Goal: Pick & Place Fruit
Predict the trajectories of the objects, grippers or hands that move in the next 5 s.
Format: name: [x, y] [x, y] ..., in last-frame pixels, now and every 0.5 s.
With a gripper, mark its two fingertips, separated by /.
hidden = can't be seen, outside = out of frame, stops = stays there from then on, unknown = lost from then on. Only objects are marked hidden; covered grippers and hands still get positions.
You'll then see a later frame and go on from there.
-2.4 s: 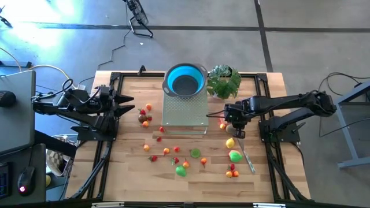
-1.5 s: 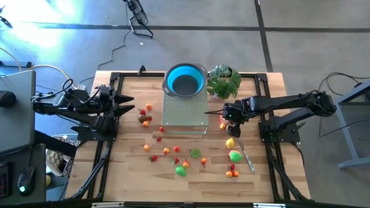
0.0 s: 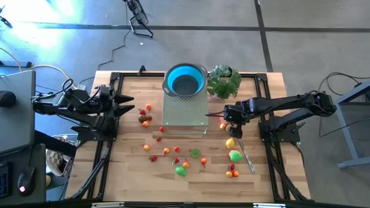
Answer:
brown kiwi: [231, 129] [231, 129] [231, 129] [231, 129] [231, 129] [231, 129] [230, 129] [229, 128] [227, 126] [223, 124] [210, 115]
robot's right gripper: [231, 130]/[234, 119] [231, 131]/[232, 120] [230, 133]/[232, 122] [232, 133]/[234, 122] [232, 134]/[233, 124] [229, 134]/[231, 123] [231, 134]/[233, 124] [231, 132]/[233, 124] [229, 131]/[230, 124] [222, 129]/[223, 122] [220, 132]/[220, 125]

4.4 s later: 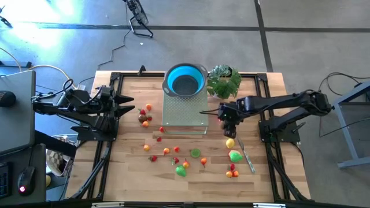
brown kiwi: [226, 125] [213, 116] [200, 108] [188, 87] [188, 77] [192, 76] [185, 82] [182, 84] stops
robot's right gripper: [224, 129]/[225, 122] [221, 132]/[222, 125] [199, 116]/[200, 109] [186, 85]/[189, 78] [184, 79]/[188, 73] [191, 79]/[196, 74] [190, 81]/[197, 73] [193, 82]/[198, 73] [202, 90]/[205, 81] [206, 94]/[208, 87] [213, 101]/[213, 100]

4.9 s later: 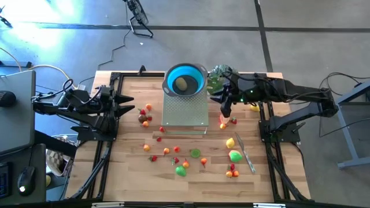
robot's right gripper: [211, 99]/[212, 96] [223, 114]/[224, 114] [229, 123]/[229, 123] [228, 126]/[228, 126] [227, 135]/[227, 135] [228, 138]/[228, 138] [228, 137]/[228, 137] [228, 136]/[228, 136] [230, 135]/[230, 135] [225, 133]/[225, 133] [225, 133]/[225, 133]

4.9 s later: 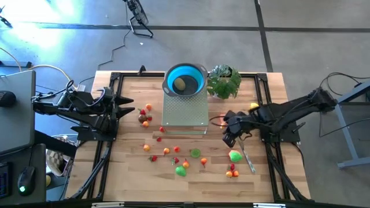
orange-yellow cherry: [223, 126] [223, 126] [223, 126] hidden hidden hidden hidden hidden hidden [215, 118] [214, 100]
robot's right gripper: [224, 134]/[224, 134] [228, 131]/[228, 131] [224, 129]/[225, 129] [219, 128]/[227, 126] [218, 129]/[227, 126] [218, 127]/[225, 125] [219, 127]/[224, 126] [219, 133]/[223, 131] [217, 134]/[220, 132] [210, 118]/[212, 116] [211, 95]/[212, 92]

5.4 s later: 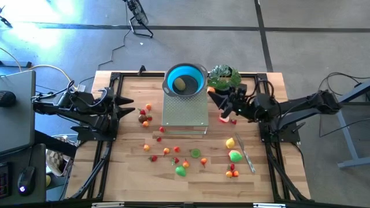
orange-yellow cherry: [211, 90] [202, 84] [193, 79] [185, 76] [182, 79] [183, 80] [183, 81] [183, 82] hidden [189, 93] [189, 93]
robot's right gripper: [207, 92]/[208, 89] [191, 88]/[193, 84] [186, 80]/[189, 76] [180, 79]/[184, 75] [179, 80]/[183, 76] [180, 82]/[184, 78] [180, 82]/[184, 79] [180, 83]/[185, 78] [181, 82]/[187, 76] [194, 95]/[197, 89] [214, 110]/[216, 106]

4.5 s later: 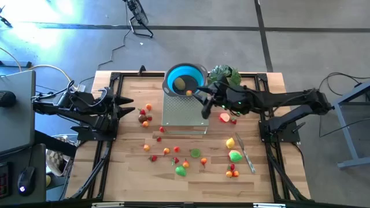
robot's right gripper: [194, 95]/[197, 89] [214, 110]/[216, 106] [224, 112]/[228, 110] [223, 116]/[226, 112] [218, 126]/[224, 115] [221, 122]/[223, 110] [224, 125]/[226, 115] [219, 122]/[227, 116] [220, 117]/[230, 113] [218, 118]/[229, 115] [218, 119]/[228, 116]

